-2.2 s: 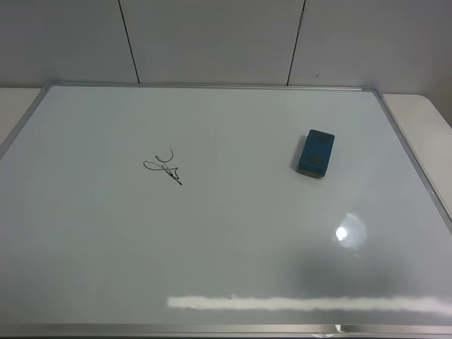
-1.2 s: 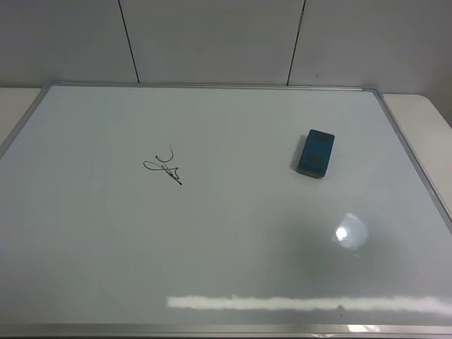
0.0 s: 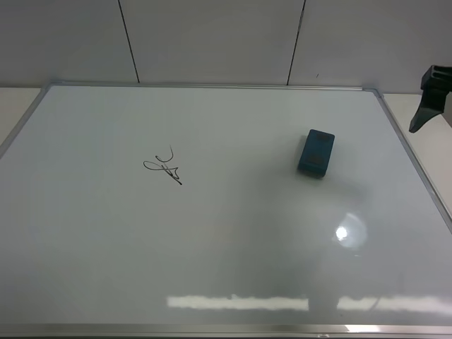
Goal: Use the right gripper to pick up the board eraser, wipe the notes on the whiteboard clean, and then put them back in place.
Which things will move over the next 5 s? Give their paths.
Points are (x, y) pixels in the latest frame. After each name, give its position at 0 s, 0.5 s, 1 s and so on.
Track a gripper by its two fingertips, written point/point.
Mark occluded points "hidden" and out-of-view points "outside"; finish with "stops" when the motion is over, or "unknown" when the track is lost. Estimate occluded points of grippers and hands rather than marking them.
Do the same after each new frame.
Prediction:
black robot gripper: (411, 131)/(451, 158) (388, 133)/(434, 159) (365, 134)/(417, 159) (339, 131)/(393, 155) (303, 128)/(355, 147) (292, 141)/(346, 154) (290, 149)/(344, 159) (286, 151)/(337, 162) (291, 154)/(330, 162) (296, 156)/(325, 163) (295, 155)/(324, 162)

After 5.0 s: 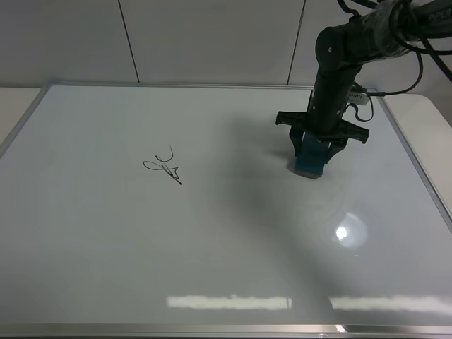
blue board eraser: (313, 154) (289, 137) (266, 121) (242, 104) (196, 114) (165, 150) (155, 173) (157, 177) (171, 169) (174, 166) (164, 169)
black robot gripper: (297, 156)/(326, 163) (273, 141)/(304, 143) (249, 125)/(281, 123) (226, 110)/(259, 103) (180, 121)/(211, 112) (150, 158)/(178, 146) (141, 182)/(167, 168) (145, 185)/(169, 169) (159, 176)/(184, 163) (160, 174)/(186, 162) (150, 177)/(177, 165)

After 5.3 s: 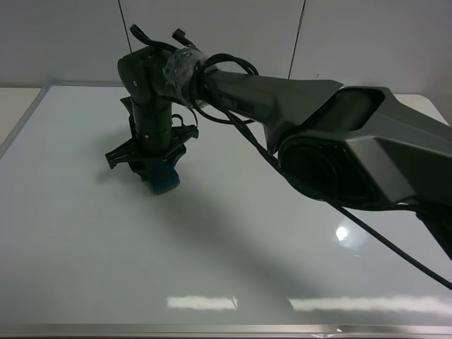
blue board eraser: (158, 171) (142, 174) (164, 155) (161, 157) (147, 168) (150, 168) (158, 165) (166, 162) (258, 167) (364, 197) (427, 230)
black robot gripper: (144, 179)/(172, 167) (127, 181)/(156, 170) (149, 162)/(177, 154) (148, 164)/(175, 154) (135, 176)/(160, 163) (137, 178)/(163, 163) (144, 176)/(172, 161) (152, 175)/(180, 158) (240, 183)/(275, 164) (342, 214)/(386, 199) (403, 243)/(447, 233)

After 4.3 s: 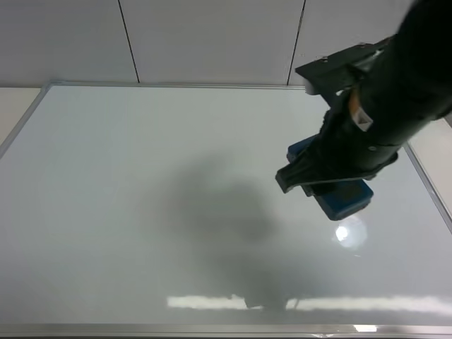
blue board eraser: (330, 177) (421, 230) (439, 230) (414, 226) (394, 221) (388, 215) stops
black robot gripper: (309, 195)/(350, 178) (398, 245)/(444, 234) (413, 239)/(450, 231) (390, 233)/(430, 227) (372, 227)/(414, 222) (367, 221)/(406, 217) (365, 222)/(405, 219) (364, 222)/(405, 219) (351, 218)/(423, 214) (349, 211)/(430, 208) (358, 165)/(449, 166)

